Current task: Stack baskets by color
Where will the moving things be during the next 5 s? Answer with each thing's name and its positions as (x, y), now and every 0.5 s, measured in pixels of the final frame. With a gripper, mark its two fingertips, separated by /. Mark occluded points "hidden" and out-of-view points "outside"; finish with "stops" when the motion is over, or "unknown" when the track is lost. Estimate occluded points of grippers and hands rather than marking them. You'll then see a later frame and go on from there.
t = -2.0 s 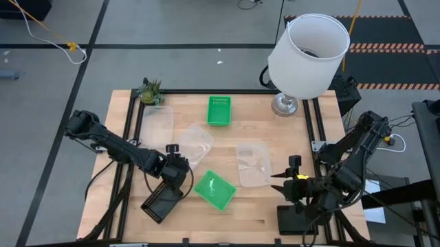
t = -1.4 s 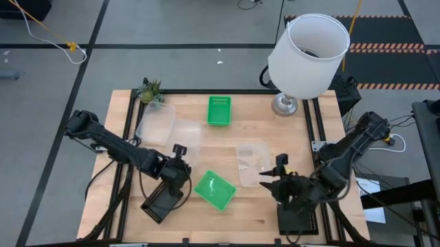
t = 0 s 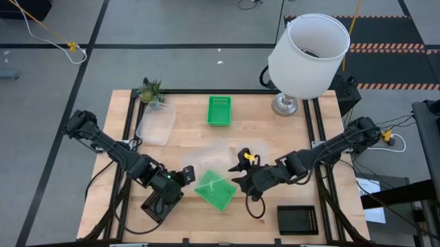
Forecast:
clear plastic container: (208, 165) (207, 168) (209, 168) (210, 164) (212, 160) (216, 155) (227, 151) (237, 146) (237, 141) (237, 138) (232, 137)
robot's left gripper: (189, 183)/(189, 183) (186, 181)/(186, 181) (184, 182)/(184, 182) (190, 167)/(187, 168) (189, 142)/(188, 149) (186, 132)/(190, 143) (188, 141)/(195, 154) (215, 163)/(217, 182) (229, 151)/(229, 168) (230, 144)/(230, 162) (235, 148)/(234, 164)
robot's right gripper: (231, 179)/(229, 171) (234, 177)/(229, 168) (230, 172)/(224, 168) (229, 173)/(229, 172) (230, 168)/(230, 168) (234, 175)/(234, 175) (246, 181)/(246, 181) (244, 172)/(244, 172) (241, 165)/(241, 165) (239, 162)/(239, 162) (235, 162)/(235, 162)

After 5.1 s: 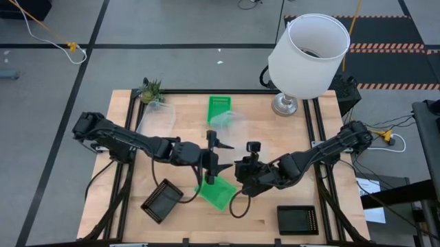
clear plastic container: (231, 137) (234, 136) (228, 135) (229, 134) (231, 138) (240, 142) (249, 151) (256, 164) (258, 159) (254, 162) (255, 161)
robot's left gripper: (234, 148)/(232, 164) (232, 150)/(231, 162) (232, 159)/(231, 163) (232, 165)/(232, 166) (231, 169)/(230, 170) (233, 161)/(231, 168) (224, 160)/(222, 171) (217, 171)/(216, 178) stops
robot's right gripper: (235, 161)/(235, 161) (235, 161)/(235, 160) (235, 163)/(236, 159) (240, 172)/(240, 160) (245, 168)/(244, 161) (246, 167)/(246, 167) (254, 178)/(254, 178) (261, 187)/(261, 187) (261, 181)/(261, 181) stops

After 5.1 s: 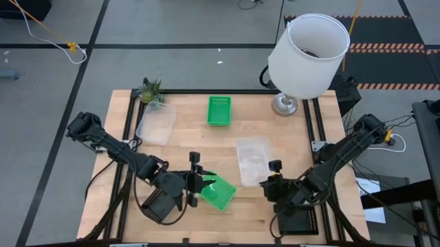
robot's left gripper: (217, 175)/(216, 180) (217, 175)/(216, 180) (217, 175)/(216, 181) (217, 175)/(216, 181) (216, 175)/(216, 181) (216, 176)/(216, 182) (216, 176)/(216, 182) (217, 176)/(216, 182) (215, 204)/(213, 211) (226, 202)/(226, 217) (228, 195)/(230, 205)
robot's right gripper: (260, 183)/(260, 183) (261, 179)/(261, 179) (260, 179)/(260, 179) (258, 179)/(258, 178) (254, 184)/(254, 177) (272, 179)/(272, 173) (275, 173)/(275, 170) (271, 177)/(271, 174) (275, 177)/(275, 174) (279, 176)/(279, 173) (281, 174)/(281, 171)

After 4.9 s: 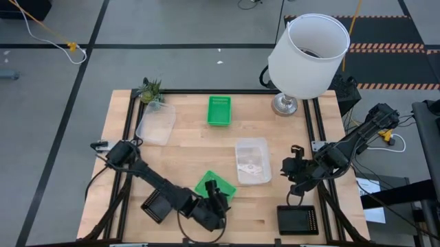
green basket: (215, 190) (209, 184) (210, 185) (210, 185) (209, 181) (211, 169) (209, 131) (218, 105) stops
robot's left gripper: (228, 196)/(230, 208) (220, 196)/(221, 205) (222, 198)/(223, 206) (219, 196)/(220, 204) (215, 194)/(216, 200) (209, 188)/(209, 188) (208, 148)/(208, 149) (216, 118)/(216, 119) stops

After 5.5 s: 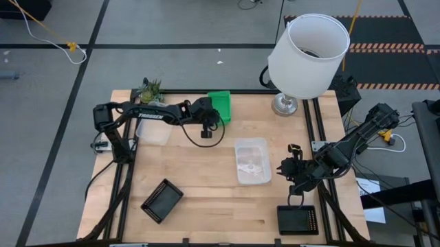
black basket: (162, 201) (162, 201) (162, 201) (162, 201) (162, 201) (162, 201) (162, 201) (162, 201) (161, 199) (186, 188) (214, 155)
robot's left gripper: (217, 117)/(217, 119) (216, 115)/(217, 122) (204, 124)/(205, 132) (184, 142)/(186, 150) (175, 167)/(176, 175) (170, 204)/(169, 211) (162, 207)/(161, 211) (155, 183)/(158, 194) (153, 189)/(154, 191) (184, 175)/(184, 175) (211, 142)/(211, 142)
robot's right gripper: (277, 173)/(277, 170) (277, 173)/(277, 170) (276, 173)/(276, 170) (275, 174)/(275, 171) (274, 174)/(274, 171) (274, 175)/(274, 171) (273, 175)/(273, 172) (273, 176)/(273, 172) (271, 177)/(271, 174) (255, 164)/(255, 161) (249, 153)/(249, 150)

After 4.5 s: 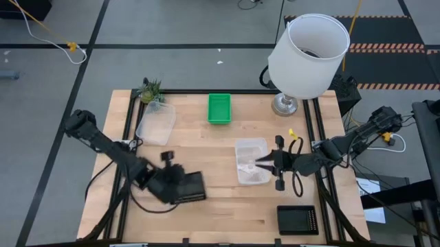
black basket: (186, 188) (214, 155) (223, 160) (225, 161) (227, 162) (239, 171) (258, 185) (277, 203) (296, 224) (298, 228) (300, 224)
robot's left gripper: (184, 175)/(184, 175) (211, 142)/(211, 142) (221, 146)/(221, 147) (224, 149)/(224, 149) (229, 153)/(229, 153) (237, 155)/(236, 164) (230, 157)/(230, 173) (227, 153)/(227, 167) stops
robot's right gripper: (255, 164)/(255, 161) (249, 153)/(249, 150) (237, 155)/(238, 149) (234, 150)/(236, 143) (235, 150)/(236, 148) (238, 154)/(238, 154) (258, 169)/(258, 169) (288, 189)/(288, 189) (300, 210)/(300, 209) (302, 215)/(302, 214) (305, 210)/(305, 210)

